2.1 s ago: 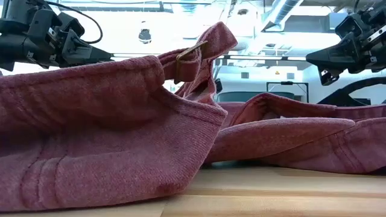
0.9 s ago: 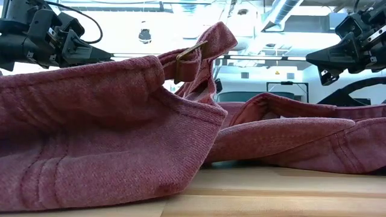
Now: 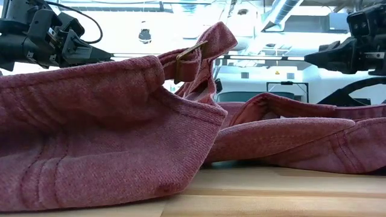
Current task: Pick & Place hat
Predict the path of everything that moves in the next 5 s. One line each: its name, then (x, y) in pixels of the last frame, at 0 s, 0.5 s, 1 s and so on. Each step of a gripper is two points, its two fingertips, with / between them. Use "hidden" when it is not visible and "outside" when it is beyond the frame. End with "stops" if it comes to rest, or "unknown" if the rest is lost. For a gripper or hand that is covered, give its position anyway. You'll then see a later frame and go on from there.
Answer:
robot's left gripper: (114, 63)/(110, 58) (116, 53)/(112, 47) (117, 27)/(110, 19) (142, 65)/(135, 58) (147, 87)/(143, 82) (170, 67)/(167, 65) (193, 79)/(190, 80) (196, 92)/(194, 96) (195, 94)/(192, 97) stops
robot's right gripper: (306, 59)/(306, 59) (307, 35)/(307, 35) (299, 37)/(299, 37) (293, 44)/(293, 44) (299, 42)/(299, 42) (300, 45)/(300, 45) stops

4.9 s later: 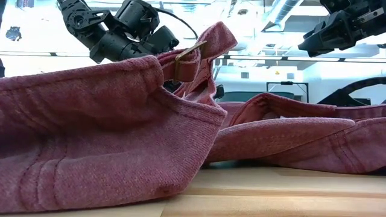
dark grey baseball cap: (188, 121) (192, 112) (202, 63) (204, 40) (189, 28) (189, 27) (177, 19) (173, 15) (171, 10) (169, 7) (167, 5)
robot's left gripper: (194, 96)/(193, 97) (200, 83)/(200, 83) (195, 11)/(195, 11) outside outside outside outside outside outside outside outside
robot's right gripper: (301, 47)/(301, 47) (301, 47)/(301, 47) (295, 30)/(295, 30) (283, 20)/(279, 24) (265, 15)/(256, 24) (260, 18)/(251, 24) (261, 21)/(253, 24) outside outside outside outside

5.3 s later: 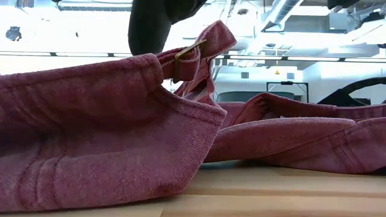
dark grey baseball cap: (165, 5) (167, 6) (165, 6) (163, 6) (161, 6) (152, 10) (163, 9) (201, 9) (231, 13) (247, 19) (234, 25)
robot's left gripper: outside outside outside outside outside outside outside outside (180, 14)/(181, 11) (166, 31)/(165, 27) outside

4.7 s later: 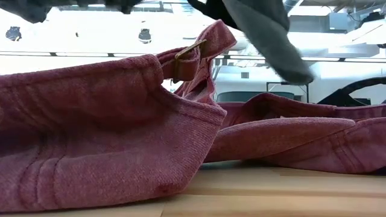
dark grey baseball cap: (253, 21) (229, 20) (220, 8) (222, 3) (235, 3) (247, 3) (248, 4) (244, 8) (233, 34) (234, 72) (240, 89)
robot's left gripper: outside outside outside outside outside (220, 4)/(220, 0) (209, 34)/(211, 32) (177, 6)/(178, 4) (170, 7)/(170, 6) (169, 21)/(169, 20) (171, 13)/(171, 11)
robot's right gripper: outside outside outside outside outside outside outside outside (232, 5)/(232, 5) (230, 51)/(231, 51) (238, 73)/(238, 73)

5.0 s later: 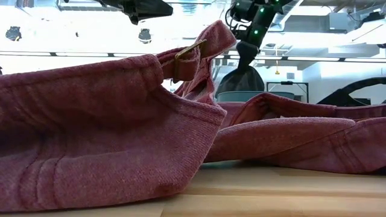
dark grey baseball cap: (362, 118) (362, 118) (362, 118) (362, 118) (362, 118) (362, 118) (361, 118) (360, 119) (358, 120) (357, 121) (347, 102)
robot's left gripper: (171, 13)/(171, 11) (172, 10)/(172, 9) (175, 20)/(176, 19) (176, 13)/(176, 11) (182, 26)/(180, 24) (180, 4)/outside outside outside outside stops
robot's right gripper: (238, 73)/(238, 73) (242, 76)/(242, 76) (242, 76)/(243, 75) (260, 44)/(261, 42) (292, 35)/(289, 38) (379, 72)/(369, 74) outside (380, 129)/(370, 113) (363, 145)/(353, 129) (361, 147)/(360, 147) (373, 97)/(372, 97)

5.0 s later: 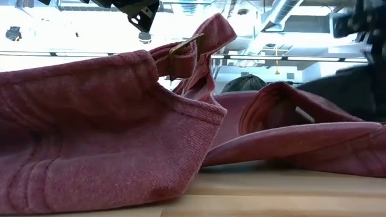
dark grey baseball cap: (347, 102) (343, 48) (305, 37) (268, 35) (237, 28) (217, 25) (225, 20) (232, 11) (223, 23) (208, 31) (197, 23)
faded red baseball cap: (93, 130) (88, 129) (88, 122) stops
faded red baseball cap: (312, 133) (321, 127) (318, 136) stops
robot's left gripper: outside outside outside outside outside outside (198, 10)/(199, 7) (196, 18)/(199, 17) outside outside outside
robot's right gripper: (373, 97)/(372, 97) (344, 44)/(344, 44) (315, 15)/(315, 15) (282, 5)/(282, 5) (251, 1)/(251, 1) outside outside outside outside (229, 4)/(229, 4) outside

